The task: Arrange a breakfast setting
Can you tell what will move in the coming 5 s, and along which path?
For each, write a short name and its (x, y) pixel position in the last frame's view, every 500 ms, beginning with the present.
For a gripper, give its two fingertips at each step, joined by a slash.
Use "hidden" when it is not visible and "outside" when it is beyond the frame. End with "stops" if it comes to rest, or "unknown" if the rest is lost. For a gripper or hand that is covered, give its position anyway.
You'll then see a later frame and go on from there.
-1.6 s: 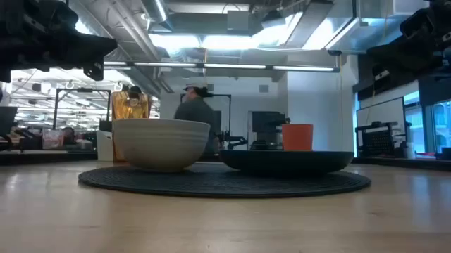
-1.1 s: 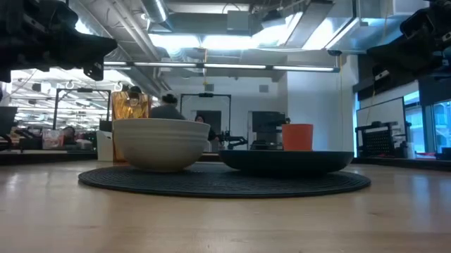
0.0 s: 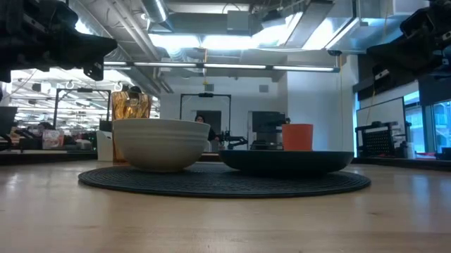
robot's left gripper: (116, 44)/(116, 44) (116, 44)/(116, 44) (115, 22)/(115, 22) outside outside outside outside outside outside outside outside
robot's right gripper: (369, 51)/(369, 51) (347, 75)/(347, 75) (353, 43)/(353, 43) outside outside outside outside outside outside outside outside

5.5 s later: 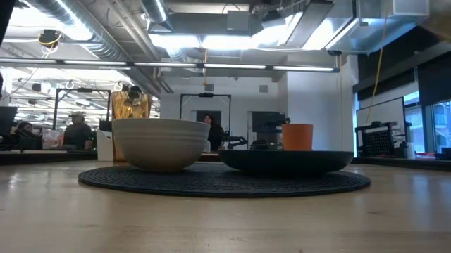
Panda Puffs cereal box: (440, 14) (377, 8) (355, 12) (338, 14) (333, 15) (324, 11) (324, 8) (285, 10) (196, 21) (133, 41) (119, 54)
robot's left gripper: outside (306, 5)/outside outside outside outside outside outside outside outside (76, 34)/(57, 27) (88, 35)/(67, 34)

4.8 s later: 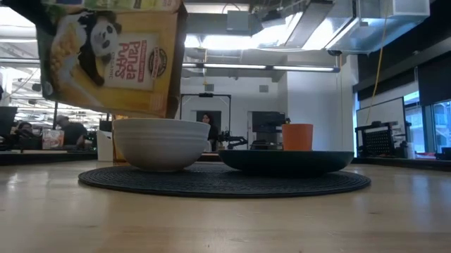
Panda Puffs cereal box: (113, 55) (128, 53) (122, 58) (122, 51) (118, 41) (106, 37) (99, 32) (96, 25) (101, 12) (106, 4) hidden
robot's left gripper: (79, 37)/(58, 35) (97, 30)/(76, 31) (94, 34)/(72, 35) (94, 33)/(72, 35) (84, 15)/(61, 13) (74, 17)/(50, 12) (62, 15)/(40, 9) (54, 8)/(33, 0) outside outside outside

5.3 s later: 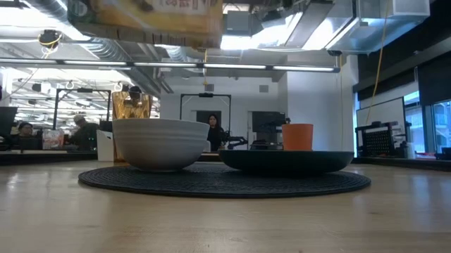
Panda Puffs cereal box: (147, 15) (109, 28) (97, 41) (97, 37) (98, 31) (99, 30) (100, 29) (104, 30) (111, 36) (122, 45) (137, 74)
white ribbed bowl: (161, 143) (161, 143) (161, 143) (161, 143) (161, 143) (161, 143) (161, 143) (161, 143) (161, 143) (162, 142) (169, 139)
robot's left gripper: outside outside outside outside outside outside outside (79, 18)/(65, 2) (84, 29)/(72, 16) (89, 41)/(72, 22) (93, 46)/(72, 22)
robot's right gripper: outside/(244, 0) (277, 7)/(285, 34) (220, 14)/(229, 45) (189, 26)/(201, 52) (179, 13)/(188, 33) (173, 6)/(177, 15) (177, 4)/(177, 4) outside outside outside outside

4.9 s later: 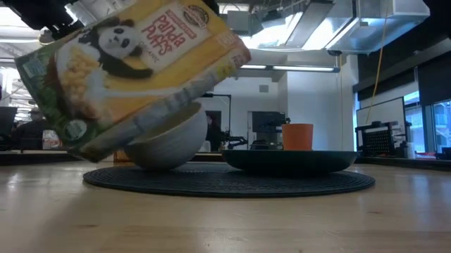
Panda Puffs cereal box: (133, 74) (154, 74) (137, 74) (123, 59) (117, 25) (156, 10) (182, 10) (197, 12) (217, 15) hidden hidden
white ribbed bowl: (166, 137) (179, 145) stops
robot's left gripper: (94, 46)/(74, 24) (110, 34)/(90, 5) (126, 30)/(112, 9) (106, 9)/(106, 9) outside outside outside outside outside outside outside

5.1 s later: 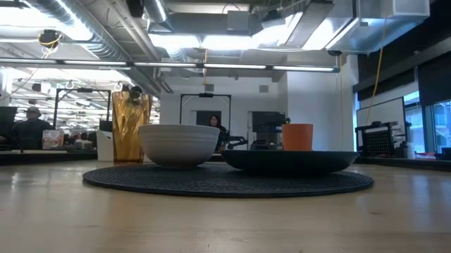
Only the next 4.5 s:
robot's left gripper: outside outside outside outside outside (204, 42)/(211, 33) (183, 70)/(187, 66) (93, 17)/(94, 2) outside outside
robot's right gripper: outside outside outside outside outside outside outside/(278, 14) (262, 8)/(271, 29) (268, 10)/(272, 33) (272, 15)/(274, 37)

